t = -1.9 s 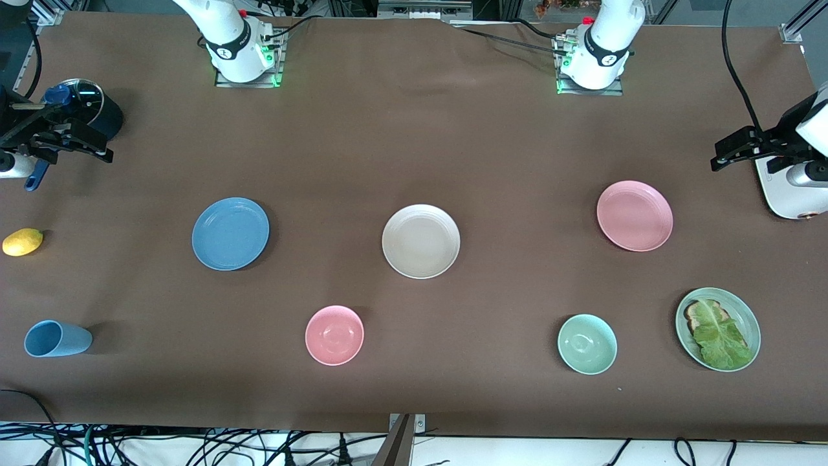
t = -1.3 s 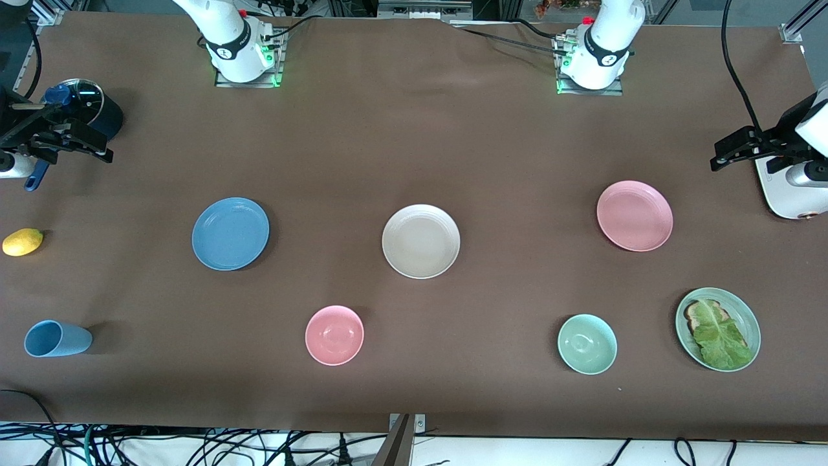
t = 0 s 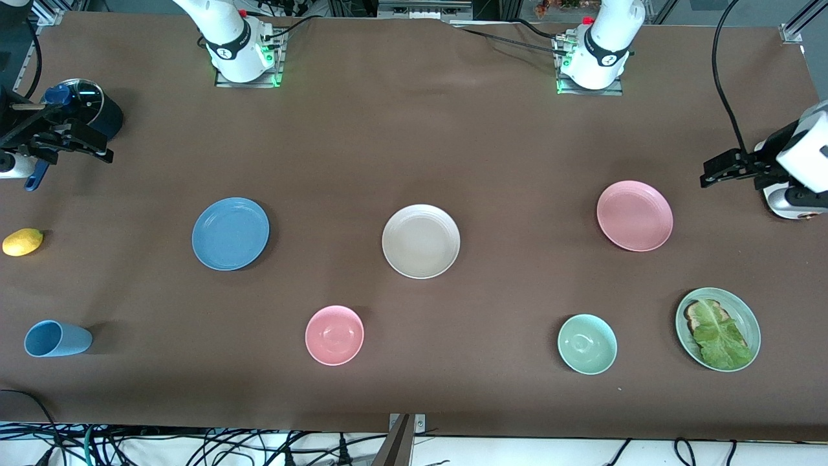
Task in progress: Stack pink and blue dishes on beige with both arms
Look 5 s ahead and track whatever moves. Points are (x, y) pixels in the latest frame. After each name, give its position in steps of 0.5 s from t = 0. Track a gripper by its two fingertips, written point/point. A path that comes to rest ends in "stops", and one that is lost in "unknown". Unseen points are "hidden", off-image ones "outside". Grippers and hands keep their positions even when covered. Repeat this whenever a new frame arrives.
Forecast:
robot's left gripper: (703, 182)/(753, 184) (693, 203)/(739, 204) (692, 205)/(735, 204) (680, 196)/(716, 196) (679, 201)/(709, 206) (669, 210)/(698, 213) (684, 216)/(715, 218) (673, 219)/(702, 222) (662, 220)/(689, 224) (648, 216)/(674, 221) (651, 218)/(668, 222)

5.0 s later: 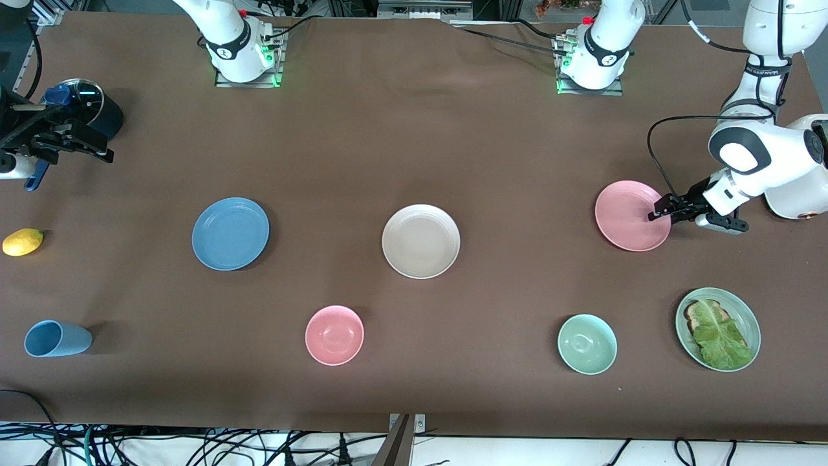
pink plate: (633, 216) (633, 216) (628, 215) (630, 219) (633, 224) (613, 231) (584, 236) (545, 234) (499, 232) (452, 237) (425, 238)
robot's left gripper: (651, 218)/(668, 222) (655, 217)/(673, 222) (661, 220)/(664, 221) (662, 221)/(663, 222) (669, 228)/(670, 228) (657, 235)/(658, 235) (625, 234)/(626, 235) (586, 230)/(588, 230) (544, 223)/(545, 223) (485, 223)/(487, 222) (458, 222)/(460, 222)

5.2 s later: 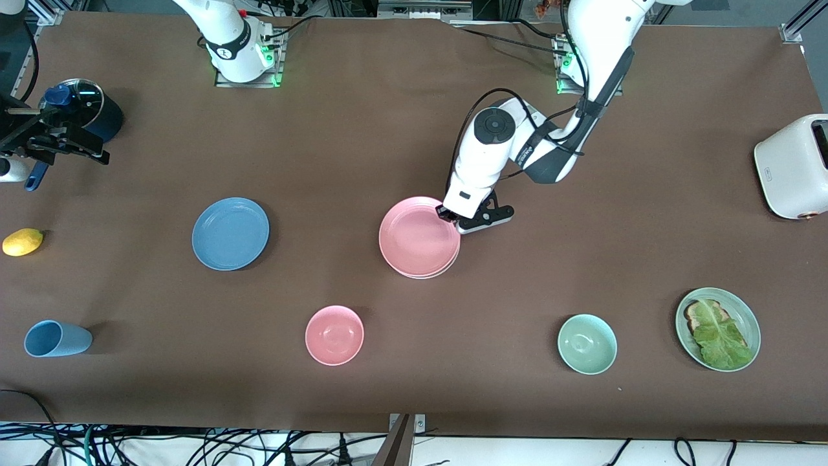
robot's left gripper: (455, 222)/(456, 222) (455, 227)/(456, 226) (447, 229)/(461, 224) (453, 236)/(478, 230) (495, 241)/(522, 239) (561, 241)/(591, 241) (637, 225)/(671, 227) (675, 207)/(713, 208) (684, 196)/(735, 197) (687, 189)/(742, 191) (694, 185)/(746, 186)
robot's right gripper: (55, 160)/(105, 160) (55, 160)/(105, 160) (55, 160)/(105, 160) (55, 160)/(105, 160) (60, 162)/(109, 161) (112, 201)/(153, 201) (149, 223)/(182, 225) (169, 223)/(195, 226) (182, 228)/(201, 231) (192, 231)/(194, 231) (195, 234)/(197, 234)

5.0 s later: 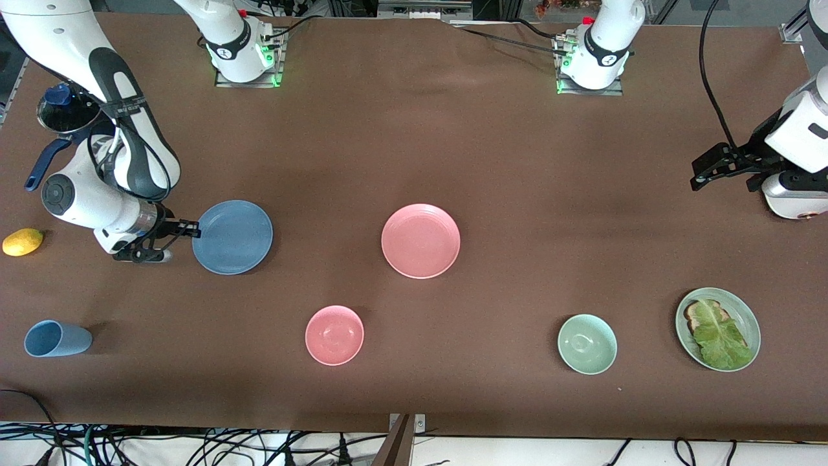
blue plate: (233, 237) (262, 237) (291, 238) (322, 238) (359, 236) (395, 235) (415, 235) stops
robot's left gripper: (694, 185)/(746, 186) (695, 179)/(747, 180) (678, 179)/(730, 182) stops
robot's right gripper: (195, 234)/(197, 234) (195, 235)/(196, 235) (225, 224)/(227, 224) (287, 220)/(288, 221) (350, 215)/(351, 216) (378, 215)/(379, 216) (388, 211)/(389, 212) (392, 211)/(394, 211) (389, 213)/(392, 214) (366, 213)/(387, 224) (278, 206)/(315, 215)

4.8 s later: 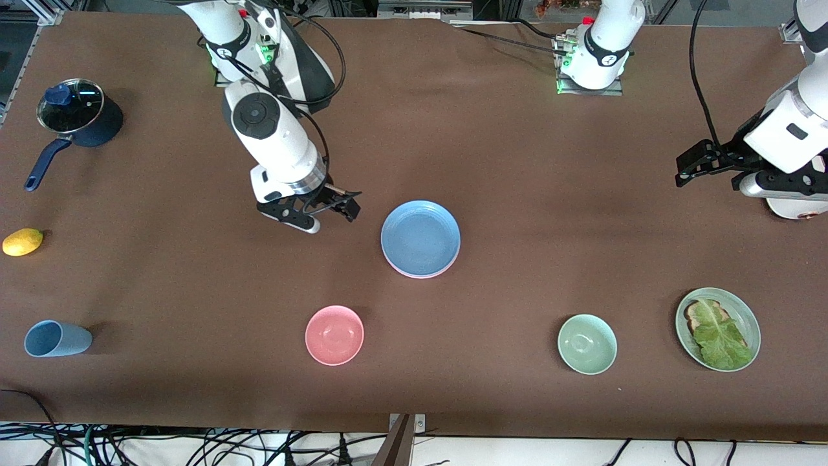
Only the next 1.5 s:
robot's right gripper: (315, 205)/(349, 218) (222, 205)/(264, 209) (121, 170)/(171, 172) (76, 140)/(126, 146)

